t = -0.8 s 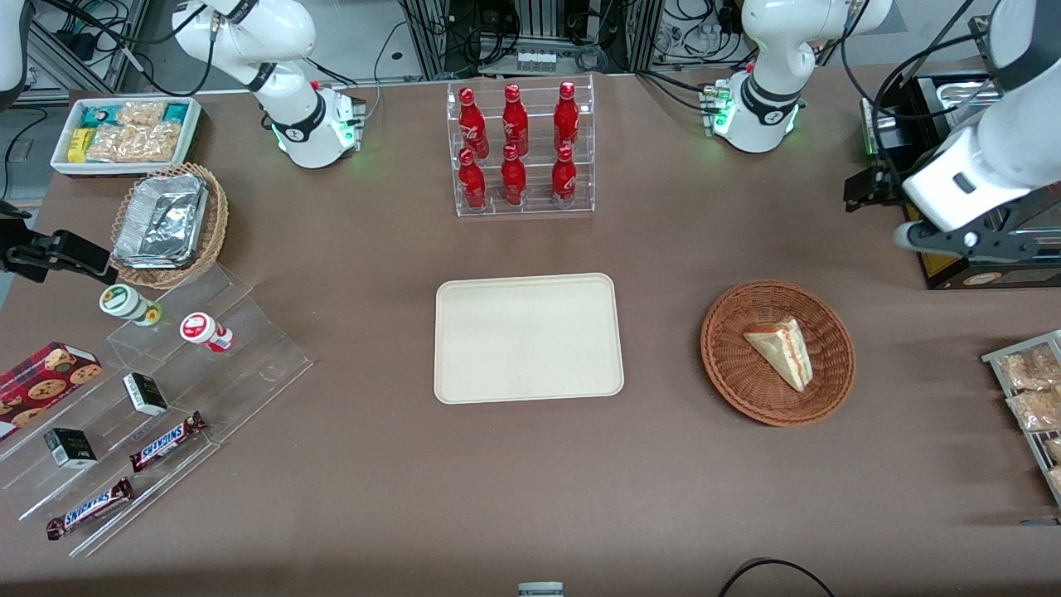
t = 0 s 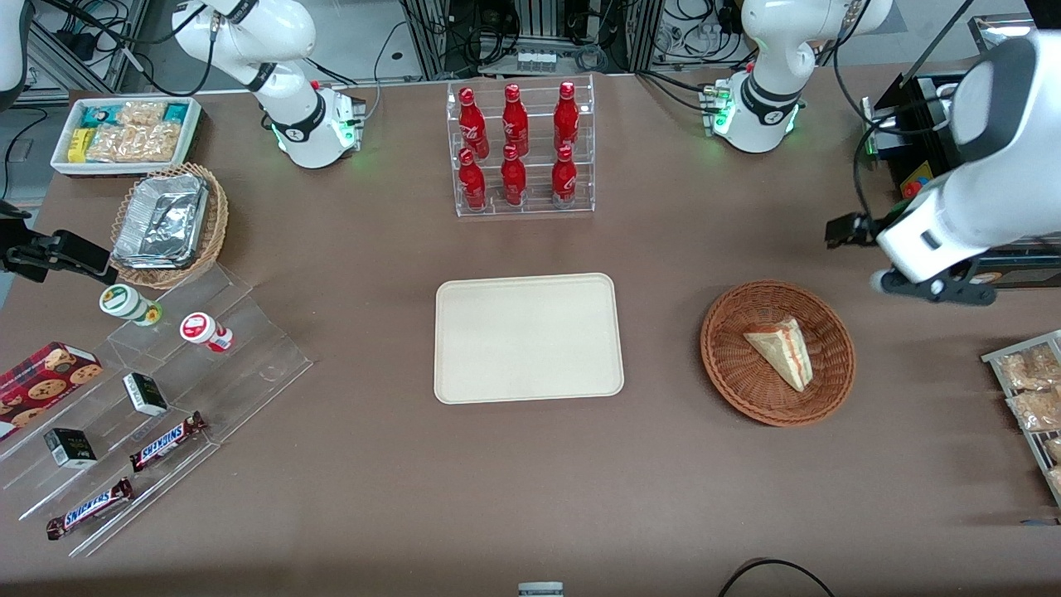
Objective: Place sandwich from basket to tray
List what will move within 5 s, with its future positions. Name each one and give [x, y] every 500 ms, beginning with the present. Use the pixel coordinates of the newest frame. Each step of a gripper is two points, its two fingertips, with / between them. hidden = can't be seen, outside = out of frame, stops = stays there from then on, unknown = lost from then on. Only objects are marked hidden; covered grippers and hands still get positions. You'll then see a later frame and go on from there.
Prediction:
triangular sandwich: [782, 350] [782, 350] [782, 350] [782, 350] [782, 350] [785, 353] [721, 351] [641, 348] [561, 345] [542, 346] [535, 346]
right gripper: [908, 265]/[908, 289] [875, 293]/[878, 316] [841, 321]/[848, 343] [818, 332]/[834, 348] [797, 340]/[815, 355] [791, 344]/[807, 358] [722, 348]/[738, 357] [637, 352]/[654, 356] [553, 356]/[571, 355] [533, 357]/[553, 354] [526, 356]/[548, 353]

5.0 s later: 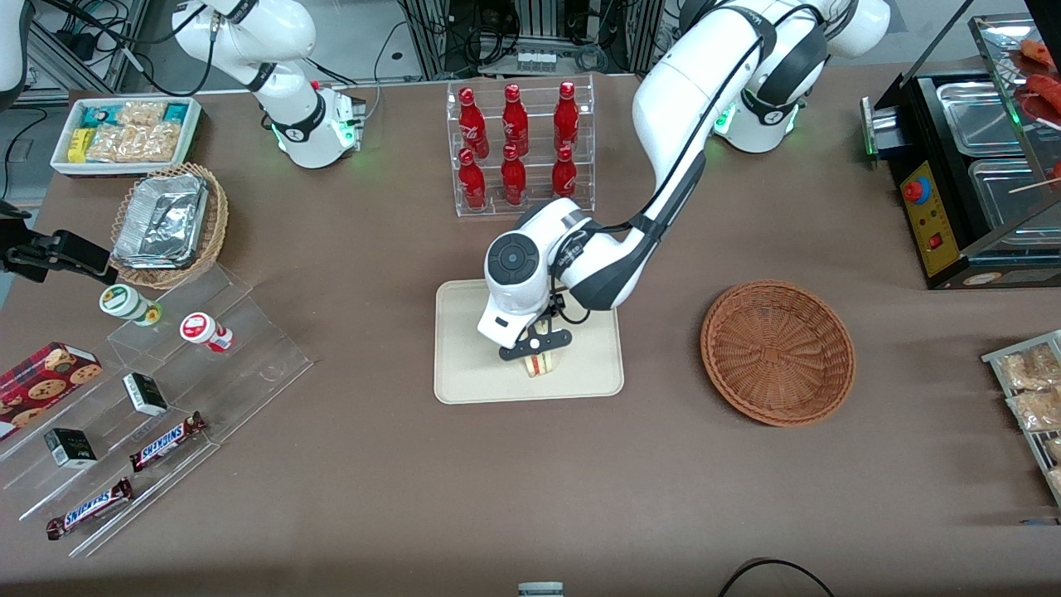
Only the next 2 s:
right gripper: [526, 357]/[547, 353] [533, 352]/[559, 347] [576, 346]/[602, 343] [680, 334]/[698, 342] [785, 322]/[794, 340]

